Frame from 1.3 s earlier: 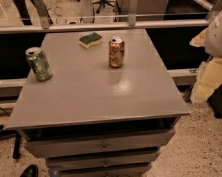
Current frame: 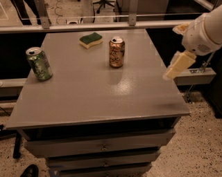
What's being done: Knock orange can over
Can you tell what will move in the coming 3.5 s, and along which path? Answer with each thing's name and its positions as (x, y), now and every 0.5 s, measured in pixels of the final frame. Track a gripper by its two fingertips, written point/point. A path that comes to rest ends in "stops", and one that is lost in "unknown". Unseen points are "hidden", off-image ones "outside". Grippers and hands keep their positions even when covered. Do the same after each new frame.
orange soda can: (117, 52) (117, 52) (117, 52) (117, 52) (117, 52) (113, 55) (101, 63) (90, 71)
robot gripper: (165, 78)/(173, 29) (154, 68)/(166, 25) (142, 59)/(160, 21) (130, 63)/(146, 29) (119, 67)/(133, 36) (109, 71)/(121, 41) (102, 75)/(112, 43) (95, 79)/(103, 45)

